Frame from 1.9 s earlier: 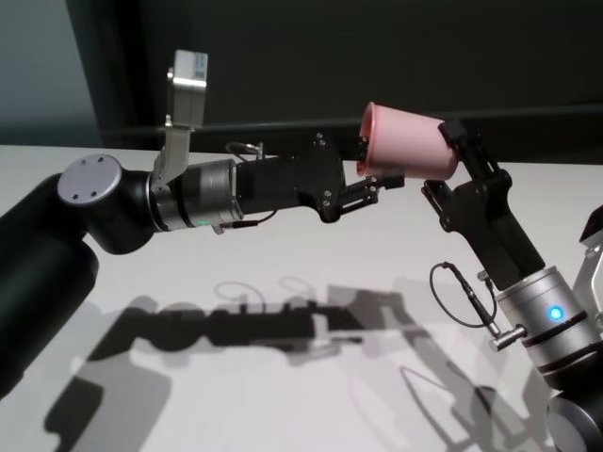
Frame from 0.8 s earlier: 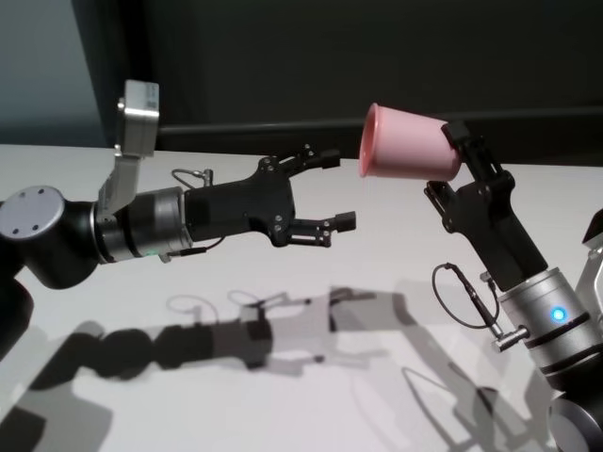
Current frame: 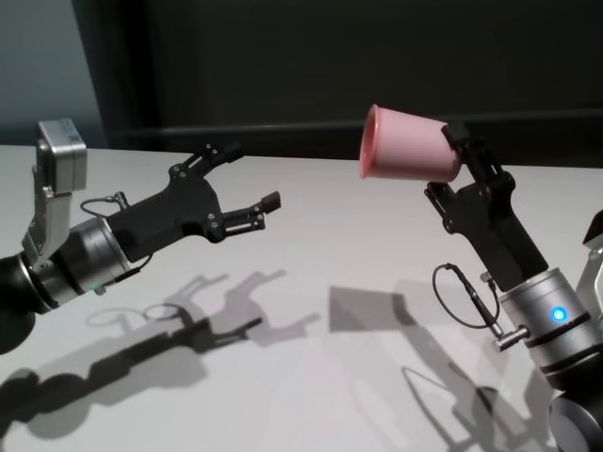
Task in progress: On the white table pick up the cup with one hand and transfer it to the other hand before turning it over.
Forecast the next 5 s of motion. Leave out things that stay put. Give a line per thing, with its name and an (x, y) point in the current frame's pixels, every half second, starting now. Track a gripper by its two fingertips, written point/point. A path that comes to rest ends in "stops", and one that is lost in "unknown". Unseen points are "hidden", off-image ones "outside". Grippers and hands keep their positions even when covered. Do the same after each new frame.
pink plastic cup: (409, 145) (406, 144) (405, 144) (407, 144) (408, 144) (408, 140) (408, 134) (413, 131) (433, 138) (430, 149) (416, 170)
robot's left gripper: (251, 153)/(285, 199) (204, 174)/(246, 210) (187, 200)/(232, 230) (183, 207)/(229, 237) stops
robot's right gripper: (447, 125)/(423, 156) (447, 125)/(423, 156) (447, 125)/(423, 156) (447, 125)/(423, 156) (447, 125)/(423, 156) (446, 126)/(423, 157) (441, 121)/(420, 153) (449, 109)/(436, 142) (462, 109)/(461, 141) (454, 117)/(464, 147) (425, 140)/(450, 162)

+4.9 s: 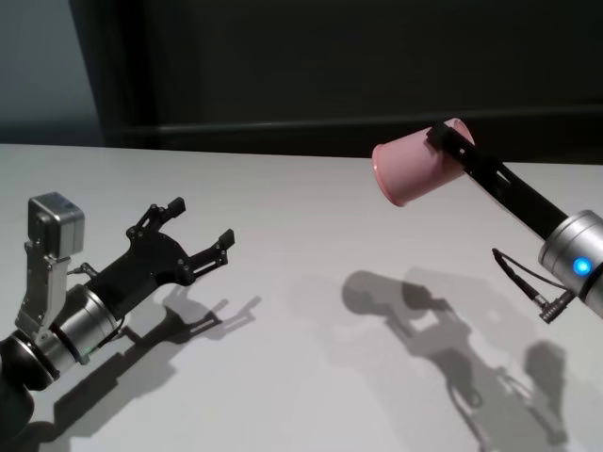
pink plastic cup: (420, 163) (397, 201) (386, 222) (376, 237) (360, 250) (357, 260) (354, 270) (354, 279) (356, 286) (358, 289) (357, 292)
robot's right gripper: (432, 134)/(454, 158) (400, 167)/(433, 180) (380, 194)/(418, 199) (362, 213)/(401, 212) (344, 228)/(383, 223) (337, 243)/(376, 234) (334, 253)/(372, 243) (332, 260)/(370, 249) (334, 267)/(372, 256) stops

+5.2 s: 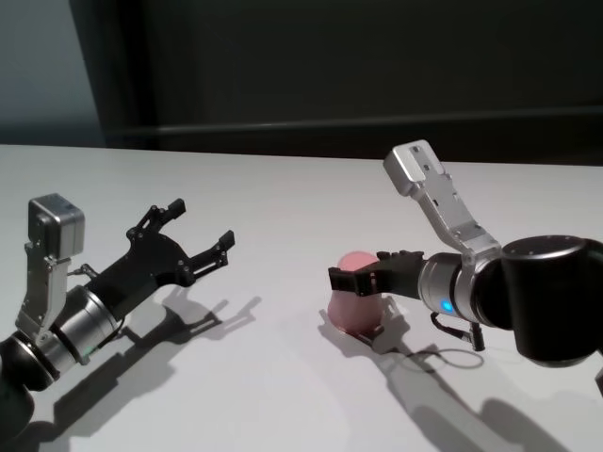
robot's right gripper: (332, 272)/(375, 259) (328, 273)/(379, 258) (328, 265)/(380, 250) (335, 230)/(389, 217) (363, 191)/(419, 182) (400, 176)/(455, 170) (411, 192)/(463, 186) (400, 214)/(450, 207) (381, 231)/(429, 224) (379, 244)/(427, 237) (390, 248)/(439, 242)

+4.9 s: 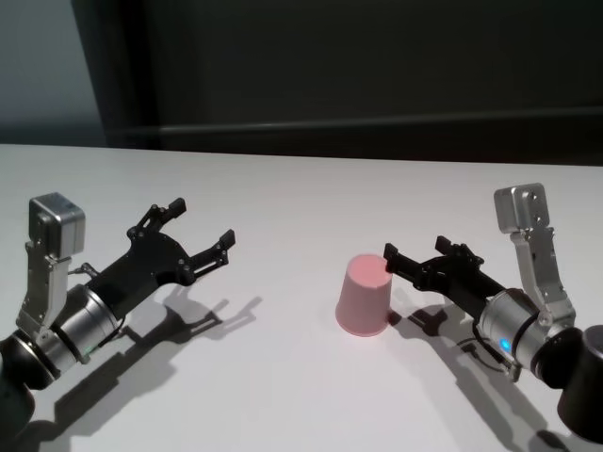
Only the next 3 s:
pink plastic cup: (365, 295) (376, 296) stops
robot's right gripper: (387, 248)/(436, 242) (401, 249)/(450, 244) stops

